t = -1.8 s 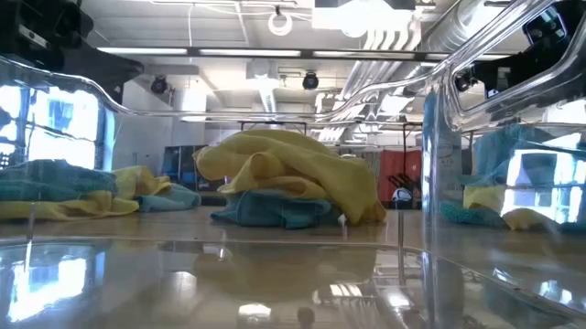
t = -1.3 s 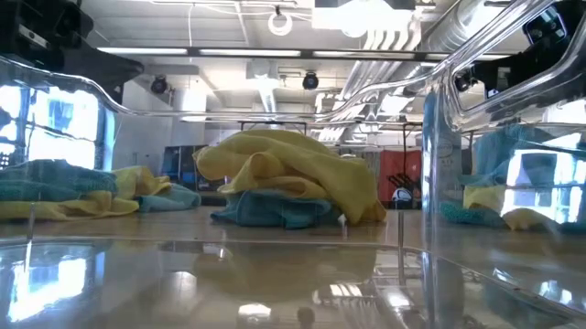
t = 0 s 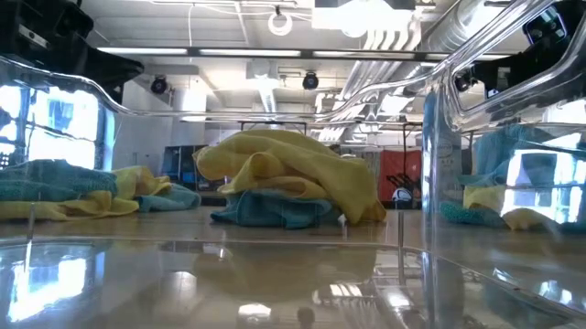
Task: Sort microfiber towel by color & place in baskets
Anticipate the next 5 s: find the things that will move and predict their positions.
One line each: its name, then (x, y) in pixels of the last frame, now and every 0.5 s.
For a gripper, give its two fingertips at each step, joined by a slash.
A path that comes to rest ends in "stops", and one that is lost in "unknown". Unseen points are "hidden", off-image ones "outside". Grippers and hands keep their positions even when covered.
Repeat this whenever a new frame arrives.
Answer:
teal microfiber towel: (520, 163) (520, 163) (520, 163) (520, 163) (520, 163) (520, 163) (520, 163) (520, 163) (520, 163) (520, 166) (511, 151)
right gripper: (455, 70)/(461, 68) (455, 70)/(461, 68) (455, 70)/(461, 68) (454, 71)/(460, 68) (452, 72)/(457, 69) (453, 76)/(459, 73) (498, 98)/(511, 99) (519, 116)/(538, 115) (516, 125)/(538, 124) (521, 146)/(534, 146) (503, 116)/(512, 115)

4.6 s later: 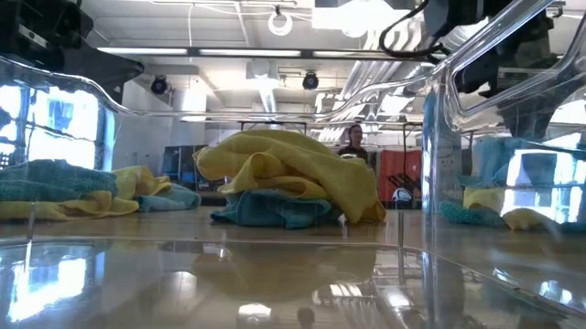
teal microfiber towel: (520, 167) (508, 147) (497, 127) (423, 123) (334, 124) (281, 124) hidden hidden hidden hidden hidden
right gripper: (522, 151)/(533, 151) (498, 107)/(507, 106) (474, 64)/(481, 62) (409, 65)/(414, 63) (332, 77)/(337, 76) (288, 105)/(293, 105) (291, 158)/(297, 158) (290, 168)/(298, 168) (288, 168)/(298, 168) (292, 153)/(303, 153) (299, 133)/(311, 133)

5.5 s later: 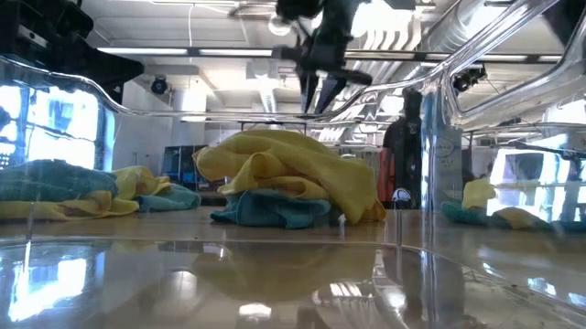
yellow woven towel: (293, 166) (293, 166) (293, 166) (293, 166) (293, 166) (293, 166) (289, 170) (249, 73) (268, 57) (286, 41) (274, 71)
left gripper: (144, 69)/(137, 66) (164, 56)/(158, 54) (184, 43)/(179, 43) (216, 33)/(211, 35) (279, 49)/(276, 51) (283, 119)/(291, 110) (271, 143)/(274, 140) (249, 0)/(254, 0) outside outside outside
right gripper: (305, 114)/(318, 114) (348, 98)/(359, 98) (392, 82)/(399, 81) (431, 63)/(436, 62) (457, 45)/(465, 45) (504, 75)/(526, 82) (507, 76)/(528, 83) (506, 75)/(527, 82) (502, 73)/(521, 79) (497, 71)/(515, 77) (491, 70)/(506, 74)

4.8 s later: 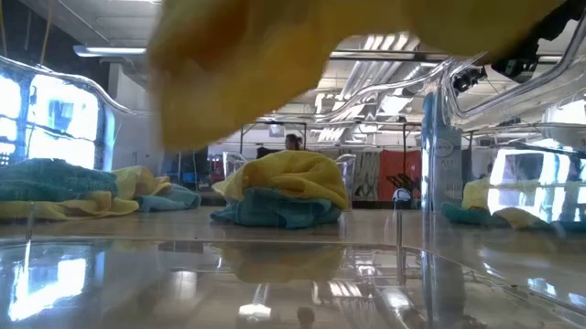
yellow woven towel: (298, 32) (239, 128) (192, 207) (192, 207) (192, 201) stops
left gripper: outside outside (200, 187)/(239, 188) (209, 129)/(259, 134) (254, 11)/(260, 17) (216, 9)/(221, 15) (169, 18)/(175, 21) (96, 66)/(109, 60) (58, 91)/(77, 87) stops
right gripper: (494, 70)/(511, 75) (485, 69)/(499, 73) (477, 69)/(489, 73) (478, 71)/(490, 76) (477, 71)/(488, 75) (470, 68)/(482, 70) (454, 64)/(465, 64) (420, 61)/(429, 63) (454, 86)/(463, 90) (460, 94)/(469, 98) (472, 111)/(481, 115)

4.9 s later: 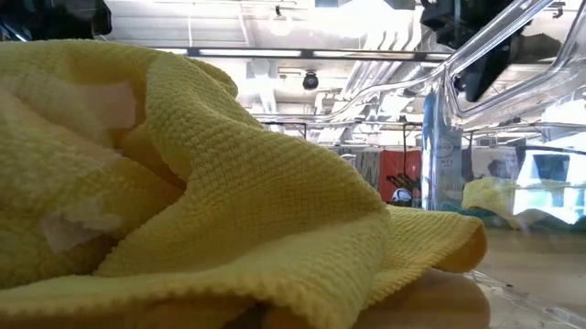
yellow woven towel: (192, 201) (192, 201) (192, 201) (192, 201) (192, 201) (192, 201) (200, 220) (209, 244) (211, 249) stops
fluffy yellow towel: (505, 203) (505, 203) (507, 201) (492, 135) (385, 83) (278, 31) (227, 48) (190, 83) (183, 90) stops
right gripper: (463, 95)/(472, 100) (506, 174)/(516, 178) (513, 199)/(522, 201) (493, 105)/(500, 105) outside outside outside (247, 119)/(284, 119) (224, 91)/(298, 91) outside (422, 56)/(432, 59)

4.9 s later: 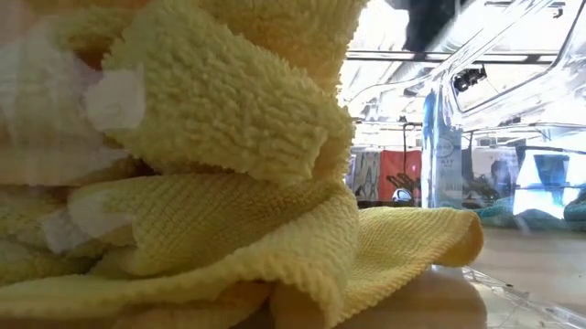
right gripper: (406, 48)/(417, 50) (485, 90)/(494, 94) (513, 122)/(522, 122) stops

